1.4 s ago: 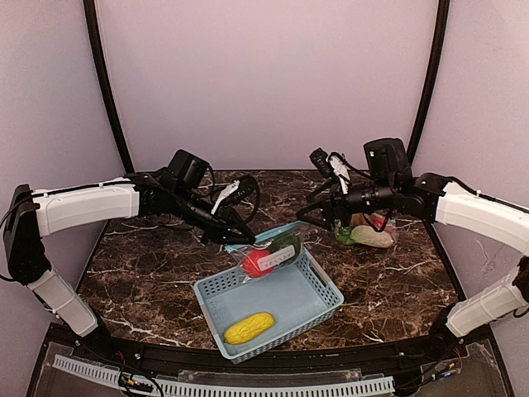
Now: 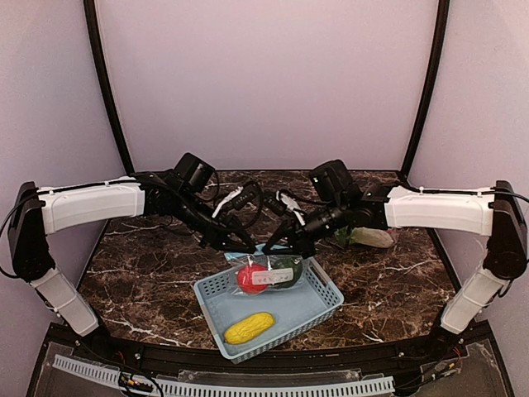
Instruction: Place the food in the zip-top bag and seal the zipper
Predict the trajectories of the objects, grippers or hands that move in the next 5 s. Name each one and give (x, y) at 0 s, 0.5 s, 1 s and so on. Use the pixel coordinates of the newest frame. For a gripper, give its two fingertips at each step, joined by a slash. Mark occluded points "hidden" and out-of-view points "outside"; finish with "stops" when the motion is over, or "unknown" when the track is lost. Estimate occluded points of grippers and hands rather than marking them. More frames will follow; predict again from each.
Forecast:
clear zip-top bag with blue zipper: (267, 270) (269, 259) (269, 258) (269, 258) (271, 259) (273, 263) (274, 264) (274, 264) (274, 264) (280, 260) (288, 256)
red tomato: (252, 278) (254, 264) (254, 263) (254, 262) (254, 263) (254, 267) (253, 268) (253, 268) (253, 268) (260, 264) (267, 261)
dark green avocado: (285, 271) (289, 264) (289, 265) (289, 265) (290, 265) (287, 269) (286, 270) (287, 270) (287, 270) (294, 267) (301, 264)
robot's left gripper: (255, 249)/(254, 251) (257, 242)/(254, 253) (252, 230)/(250, 237) (251, 229)/(250, 236) (252, 235)/(252, 236) (254, 240)/(253, 240) (255, 235)/(254, 242) (261, 237)/(259, 245) (261, 241)/(260, 242) (260, 236)/(260, 238) (255, 232)/(255, 233)
robot's right gripper: (264, 252)/(264, 251) (271, 244)/(271, 244) (271, 244)/(271, 244) (271, 244)/(271, 244) (272, 245)/(272, 244) (265, 246)/(266, 242) (264, 246)/(264, 246) (264, 246)/(264, 246) (264, 246)/(264, 245) (271, 242)/(272, 242) (280, 238)/(281, 237)

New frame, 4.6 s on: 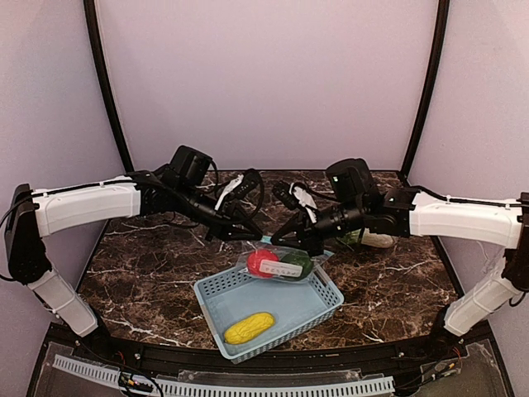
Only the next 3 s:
clear zip-top bag with blue zipper: (283, 259) (289, 256) (291, 247) (303, 220) (304, 222) (305, 222) (294, 232)
red tomato: (262, 263) (269, 260) (271, 249) (286, 219) (291, 221) (297, 219) (290, 226)
dark green avocado: (296, 265) (302, 263) (304, 256) (314, 234) (313, 235) (313, 236) (309, 240)
robot's left gripper: (260, 234)/(259, 236) (254, 230)/(254, 231) (249, 220)/(248, 229) (199, 168)/(208, 178) (140, 184)/(154, 179) (132, 188)/(149, 183) (120, 182)/(141, 178)
robot's right gripper: (273, 241)/(274, 240) (281, 236)/(281, 235) (285, 230)/(285, 230) (302, 193)/(303, 193) (301, 201)/(302, 201) (305, 195)/(322, 193) (346, 186)/(371, 186)

